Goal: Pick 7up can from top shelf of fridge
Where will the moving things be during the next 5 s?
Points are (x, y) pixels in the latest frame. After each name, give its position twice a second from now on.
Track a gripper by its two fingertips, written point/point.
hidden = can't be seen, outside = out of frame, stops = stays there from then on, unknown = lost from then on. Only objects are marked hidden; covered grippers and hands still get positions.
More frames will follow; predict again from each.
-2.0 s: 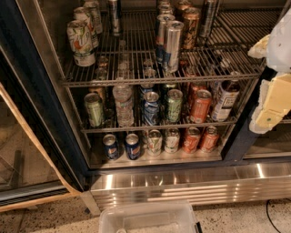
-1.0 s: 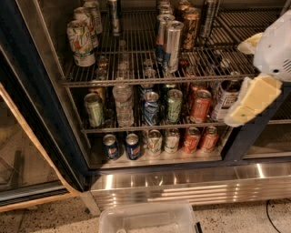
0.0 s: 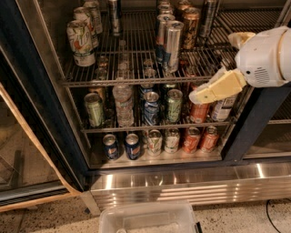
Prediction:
robot gripper: (191, 97)/(230, 37) (181, 92)/(221, 30) (169, 89)/(213, 28) (156, 87)/(204, 29) (143, 85)/(196, 30) (128, 79)/(184, 25) (113, 72)/(172, 19) (111, 71)/(171, 18) (96, 64)/(163, 15) (80, 56)/(152, 12) (70, 51)/(143, 14)

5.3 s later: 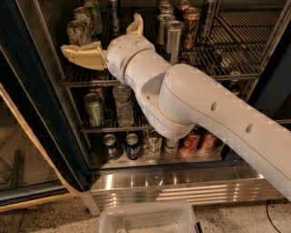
robot gripper: (63, 48)/(137, 15) (60, 48)/(136, 17) (53, 45)/(130, 19) (46, 42)/(124, 21) (46, 37)/(126, 14) (45, 28)/(129, 3) (40, 27)/(124, 1) (40, 30)/(123, 8) (39, 35)/(120, 15) (40, 42)/(117, 24) (41, 47)/(117, 31)

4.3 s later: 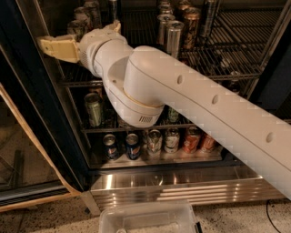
robot gripper: (39, 40)/(117, 21) (41, 46)/(117, 29) (44, 49)/(118, 34) (58, 46)/(102, 38) (60, 46)/(97, 38) (57, 47)/(97, 38) (56, 47)/(98, 37) (56, 48)/(100, 37) (57, 45)/(101, 35) (58, 41)/(100, 31) (58, 38)/(99, 28)

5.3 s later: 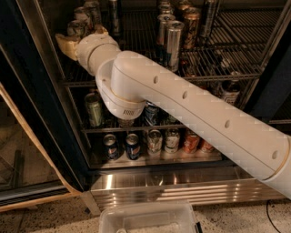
robot gripper: (57, 35)/(98, 26) (57, 37)/(97, 28) (56, 38)/(95, 29) (56, 39)/(94, 30) (58, 41)/(94, 32) (59, 42)/(95, 33) (62, 42)/(97, 34) (64, 39)/(99, 31) (63, 34)/(98, 27) (65, 33)/(95, 28) (66, 33)/(94, 28)

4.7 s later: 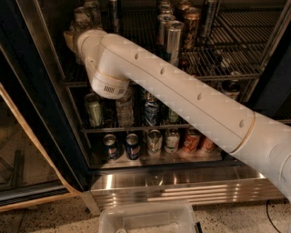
white and green 7up can: (83, 42) (83, 42) (83, 43) (82, 43) (81, 44) (78, 42) (73, 39) (75, 39) (85, 47) (89, 50) (85, 52)
robot gripper: (66, 33)/(95, 28) (66, 34)/(94, 28) (65, 34)/(94, 28) (65, 35)/(93, 29) (63, 35)/(92, 30) (59, 33)/(89, 28) (55, 29)/(85, 24) (55, 29)/(87, 23) (65, 35)/(96, 29) (69, 39)/(101, 32) (64, 40)/(98, 34)

